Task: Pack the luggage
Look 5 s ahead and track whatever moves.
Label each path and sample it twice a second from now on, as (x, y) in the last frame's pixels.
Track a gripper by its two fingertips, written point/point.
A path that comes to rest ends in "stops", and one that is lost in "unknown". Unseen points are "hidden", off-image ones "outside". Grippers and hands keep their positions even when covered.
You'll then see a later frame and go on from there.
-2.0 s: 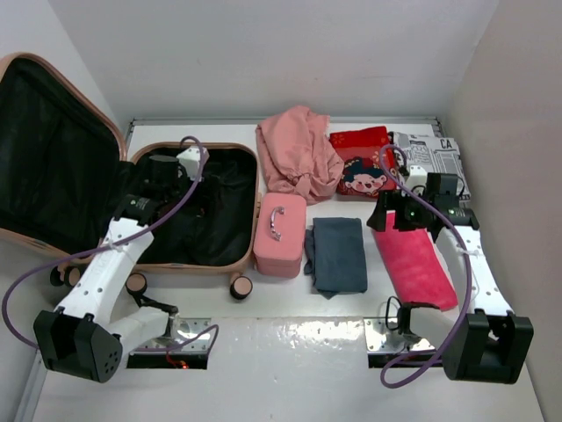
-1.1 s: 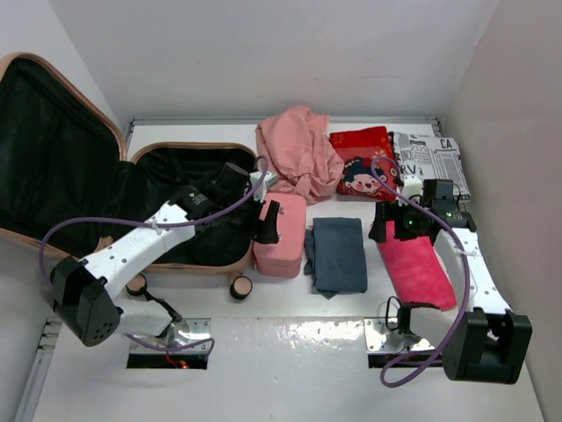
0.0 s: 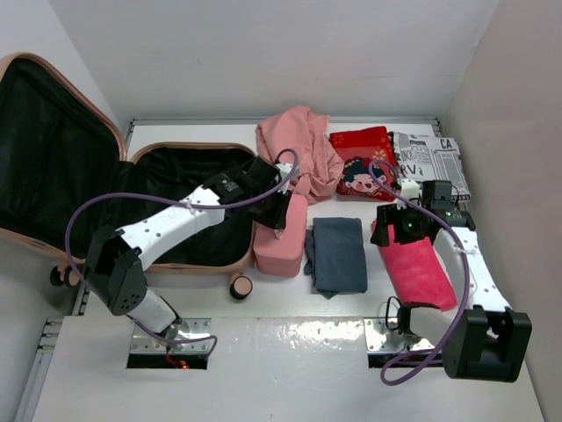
pink vanity case with handle: (281, 235) (289, 214) (255, 176) (190, 183) (165, 205) (158, 215) (155, 226) (155, 228) (161, 228) stops
robot's left gripper: (278, 221)/(284, 224) (299, 201)/(300, 202) (241, 160)/(242, 161) (177, 174)/(178, 176) (149, 183)/(150, 185) (151, 211)/(151, 212) (150, 217)/(150, 219) (139, 199)/(141, 224) (164, 201)/(163, 227) (174, 200)/(170, 229) (188, 188)/(188, 191)
robot's right gripper: (372, 239)/(393, 235) (372, 240)/(391, 236) (369, 239)/(387, 235) (363, 239)/(380, 234) (363, 236)/(379, 231) (362, 236)/(379, 231) (363, 237)/(379, 232) (363, 235)/(379, 230) (358, 237)/(374, 230) (356, 238)/(372, 231) (353, 241)/(369, 233)

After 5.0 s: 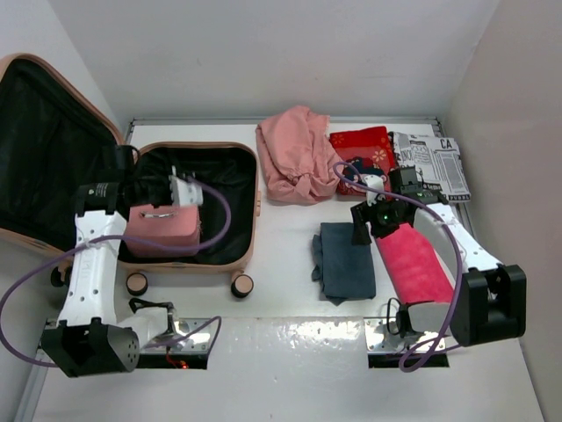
pink Snoopy sweatshirt: (298, 156) (298, 156) (298, 156) (298, 156) (298, 156) (298, 156) (298, 156) (298, 156) (298, 154) (245, 166) (219, 164)
robot's left gripper: (187, 183)/(187, 184) (177, 212)/(177, 212) (161, 182)/(165, 198) (170, 104)/(199, 134) (293, 147)/(304, 175) (295, 167)/(301, 193) (301, 179)/(305, 204) (310, 189)/(310, 191) (288, 136)/(290, 137) (198, 162)/(200, 161) (160, 166)/(163, 166)
robot's right gripper: (353, 241)/(369, 233) (354, 241)/(370, 233) (354, 240)/(370, 232) (344, 240)/(365, 237) (360, 220)/(382, 221) (369, 223)/(390, 225) (369, 225)/(390, 227) (370, 223)/(390, 225) (367, 223)/(385, 223) (359, 222)/(377, 222) (357, 221)/(375, 221)

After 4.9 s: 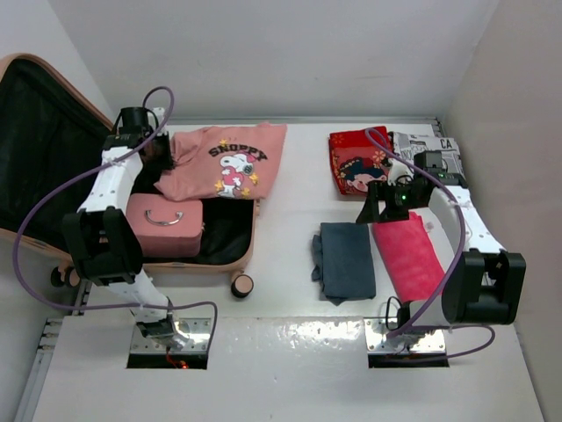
pink Snoopy sweatshirt: (224, 164) (196, 165) (195, 166) (195, 166) (195, 166) (195, 169) (195, 174) (196, 180) stops
robot's left gripper: (167, 166)/(169, 165) (139, 181)/(142, 182) (133, 189)/(157, 197) (155, 130)/(182, 143) (201, 128)/(217, 130) (205, 167)/(229, 170) (218, 176)/(232, 177) (223, 194)/(223, 194) (206, 186)/(225, 190) (217, 159)/(231, 163) (216, 180)/(235, 185)

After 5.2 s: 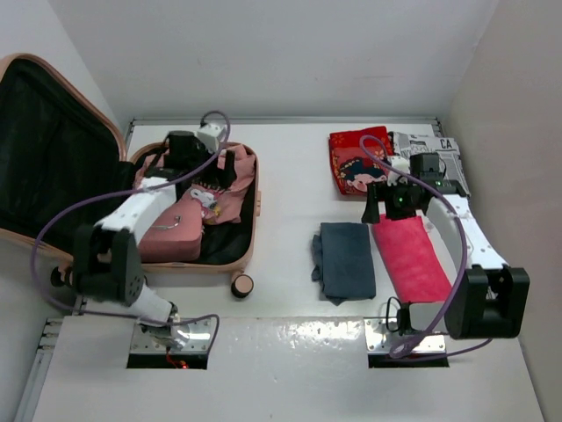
red cartoon-print cloth: (363, 162) (363, 162) (360, 156) (357, 147) (290, 144) (246, 150) (234, 175) (222, 210) (220, 217) stops
robot's left gripper: (210, 164)/(235, 174) (196, 126)/(225, 137) (189, 136)/(218, 146) (184, 139)/(214, 146) (160, 143)/(188, 141) (151, 152)/(178, 147) (147, 154)/(174, 149) (145, 155)/(171, 149) (147, 154)/(173, 149) (156, 136)/(183, 136) (277, 202)/(293, 221)
robot's right gripper: (364, 219)/(386, 216) (350, 207)/(370, 190) (363, 199)/(374, 177) (367, 175)/(367, 175) (309, 125)/(310, 124) (235, 158)/(237, 156) (222, 202)/(222, 200) (228, 245)/(227, 243) (221, 258)/(222, 241) (259, 192)/(269, 169) (361, 238)/(382, 238)

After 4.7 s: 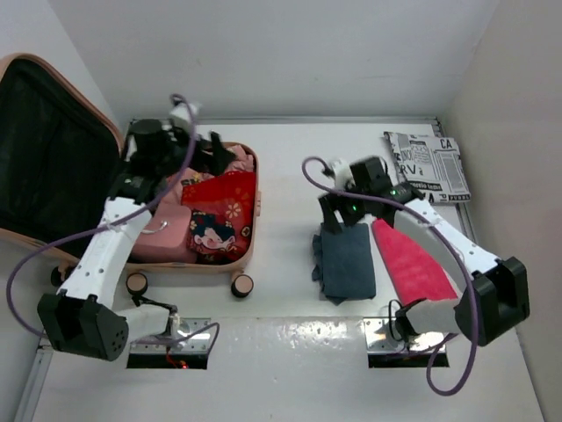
blue-grey garment: (344, 262) (344, 262) (344, 262) (345, 262) (312, 201) (245, 179) (194, 176) (172, 178) stops
robot's left gripper: (210, 143)/(235, 155) (289, 244)/(306, 255) (308, 252)/(331, 254) (324, 251)/(337, 252) (312, 201)/(313, 201) (229, 159)/(230, 159) (166, 181)/(168, 181) (143, 187)/(145, 188) (130, 159)/(160, 168) (128, 88)/(166, 101) (132, 103)/(169, 113)
robot's right gripper: (324, 227)/(341, 216) (373, 227)/(393, 232) (375, 230)/(392, 238) (376, 226)/(392, 235) (371, 219)/(387, 226) (358, 215)/(374, 220) (353, 214)/(368, 218) (349, 215)/(364, 217) (363, 218)/(382, 218) (379, 251)/(401, 248) (387, 267)/(396, 265)

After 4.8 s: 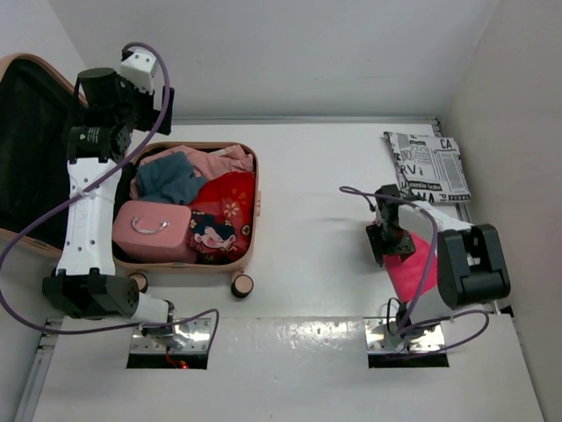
hot pink towel: (414, 262) (396, 250) (323, 205) (316, 201) (309, 196) (270, 177) (237, 176) (220, 186) stops
newspaper-print cloth: (429, 168) (429, 168) (429, 168) (429, 168) (429, 168) (429, 168) (429, 168) (429, 168) (429, 168) (422, 170) (387, 181)
robot's left gripper: (132, 102)/(169, 113) (152, 124)/(182, 130) (267, 181)/(286, 196) (307, 190)/(326, 206) (304, 182)/(318, 192) (298, 175)/(298, 175) (206, 182)/(206, 182) (187, 186)/(209, 190) (180, 122)/(211, 130) (182, 126)/(212, 133) (191, 136)/(220, 141)
robot's right gripper: (382, 264)/(400, 260) (377, 242)/(377, 242) (332, 189)/(332, 189) (320, 184)/(320, 184) (319, 179)/(319, 179) (314, 169)/(319, 177) (334, 163)/(340, 175) (365, 169)/(382, 173) (393, 181)/(415, 175) (414, 177)/(414, 177) (340, 183)/(347, 184)

